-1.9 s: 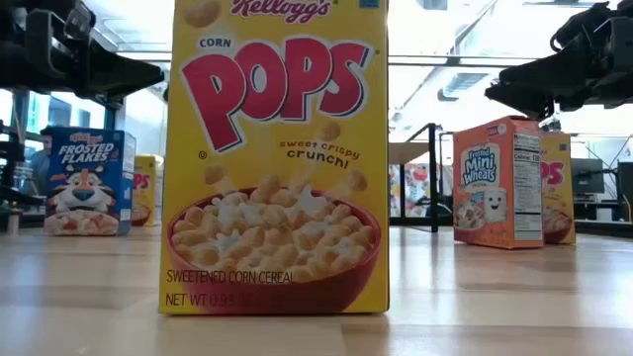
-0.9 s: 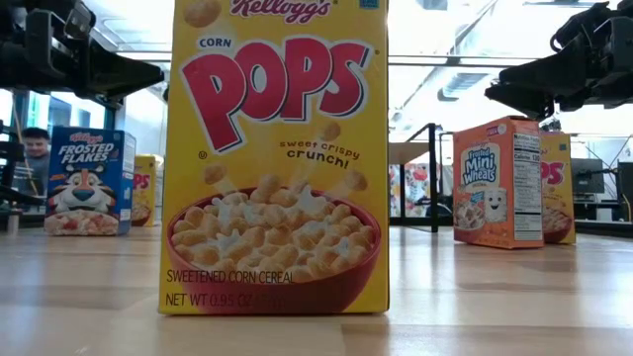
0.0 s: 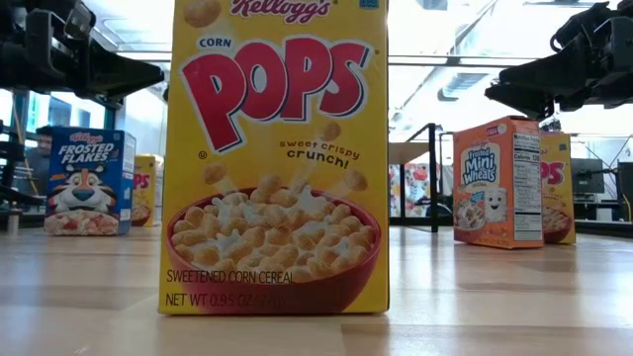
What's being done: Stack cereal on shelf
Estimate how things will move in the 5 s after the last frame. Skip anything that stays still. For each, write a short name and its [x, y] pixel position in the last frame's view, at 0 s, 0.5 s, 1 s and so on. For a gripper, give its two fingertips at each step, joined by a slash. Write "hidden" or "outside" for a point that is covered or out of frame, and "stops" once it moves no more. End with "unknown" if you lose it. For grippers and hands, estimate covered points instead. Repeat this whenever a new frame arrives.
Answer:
robot's right gripper: [498, 79]/[484, 94] [498, 79]/[484, 94] [498, 79]/[484, 94] [498, 79]/[484, 94] [498, 79]/[484, 94] [498, 79]/[484, 94] [498, 79]/[484, 94] [497, 79]/[484, 94] [502, 75]/[483, 95] [501, 76]/[483, 96] [503, 47]/[483, 77]

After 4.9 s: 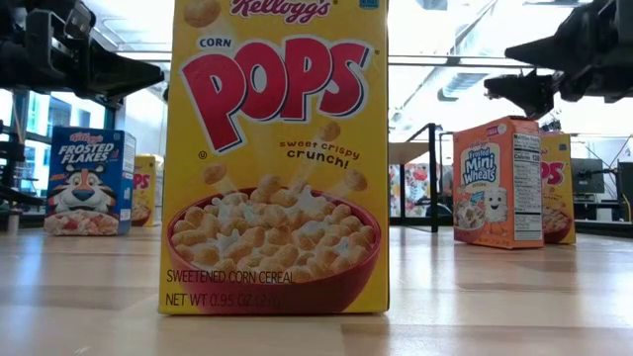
robot's right gripper: [503, 55]/[483, 83] [505, 8]/[490, 45] [497, 13]/[500, 48] [502, 54]/[514, 79] [525, 96]/[536, 112] [532, 119]/[541, 129] [539, 138]/[546, 144] [541, 155]/[545, 155] stops

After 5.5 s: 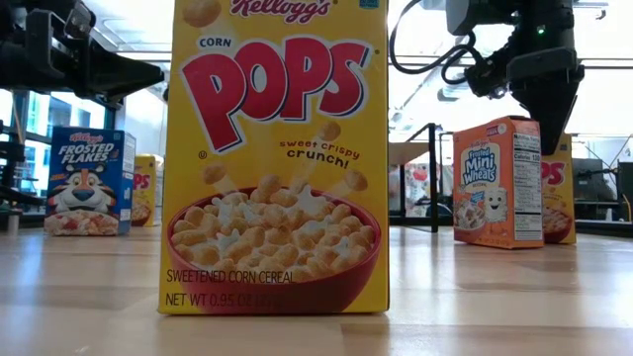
yellow Corn Pops cereal box: [543, 188] [553, 188] [552, 188] [561, 188] [569, 189] stops
robot's right gripper: [544, 156]/[547, 156] [553, 155]/[555, 155] [552, 155]/[554, 155] [521, 113]/[526, 115] [521, 117]/[525, 118] [525, 117]/[529, 118] [536, 116]/[536, 118] [544, 117]/[546, 115] [542, 118]/[541, 116] [549, 100]/[550, 103] [562, 134]/[560, 138]

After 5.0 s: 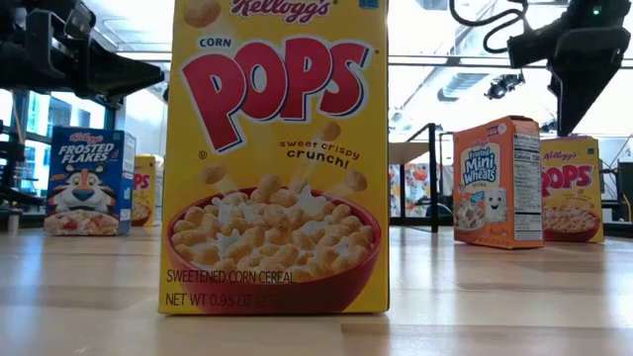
yellow Corn Pops cereal box: [570, 189] [570, 189] [571, 189] [572, 187] [559, 162] [514, 108] [457, 81] [404, 82] [384, 99] [385, 113] [385, 118]
robot's right gripper: [562, 134]/[560, 138] [568, 158]/[567, 161] [565, 163]/[568, 165] [565, 163]/[567, 164] [553, 138]/[556, 141] [520, 80]/[524, 85] [457, 56]/[457, 59] [406, 63]/[405, 63] [391, 83]/[390, 85] [396, 96]/[394, 99] [396, 101]/[394, 103]

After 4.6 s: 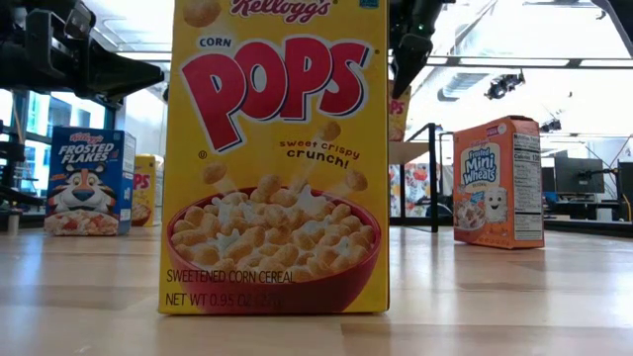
robot's right gripper: [395, 98]/[393, 100] [396, 102]/[394, 104] [395, 102]/[394, 104] [392, 102]/[391, 104] [390, 93]/[388, 95] [393, 72]/[392, 73] [400, 30]/[399, 39] [419, 27]/[419, 38] [442, 37]/[435, 49] [477, 66]/[466, 77] [494, 99]/[481, 107]

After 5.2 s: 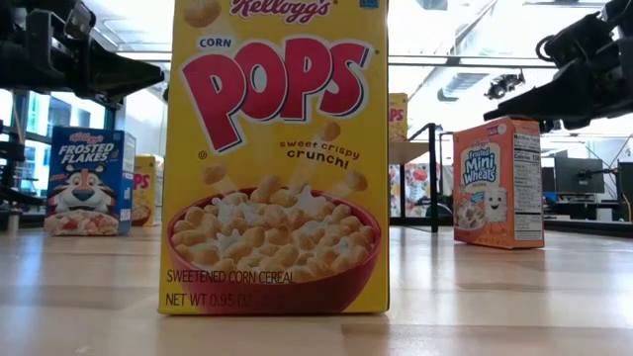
robot's left gripper: [165, 58]/[162, 54] [165, 58]/[162, 54] [166, 53]/[163, 49] [167, 50]/[164, 46] [158, 31]/[156, 24] outside [156, 51]/[157, 48] [141, 85]/[144, 82] [118, 101]/[121, 95] [100, 117]/[99, 110] [100, 127]/[95, 125]

